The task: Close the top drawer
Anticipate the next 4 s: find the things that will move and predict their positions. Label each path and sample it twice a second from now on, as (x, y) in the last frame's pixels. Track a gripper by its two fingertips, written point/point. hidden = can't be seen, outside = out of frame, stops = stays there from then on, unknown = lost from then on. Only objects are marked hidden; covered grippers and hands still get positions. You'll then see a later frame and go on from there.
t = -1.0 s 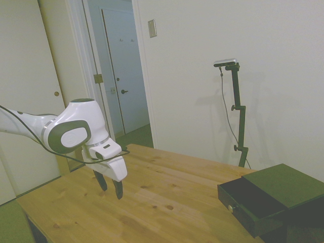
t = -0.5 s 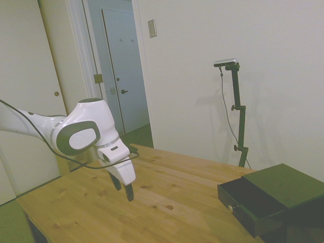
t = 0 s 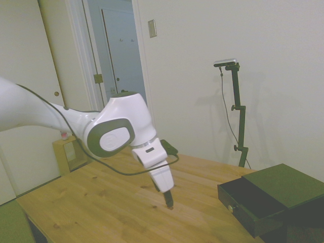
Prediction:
black top drawer with brass knob: (257, 201) (257, 201) (257, 201) (257, 201) (257, 201) (261, 199) (272, 195) (281, 193) (284, 192)
gripper: (172, 203)/(162, 189) (211, 205)/(199, 188) (215, 205)/(203, 188) (213, 201)/(206, 191) (219, 203)/(216, 197) (226, 198)/(226, 198) (242, 196)/(242, 196) (254, 196)/(254, 196) (257, 196)/(257, 196)

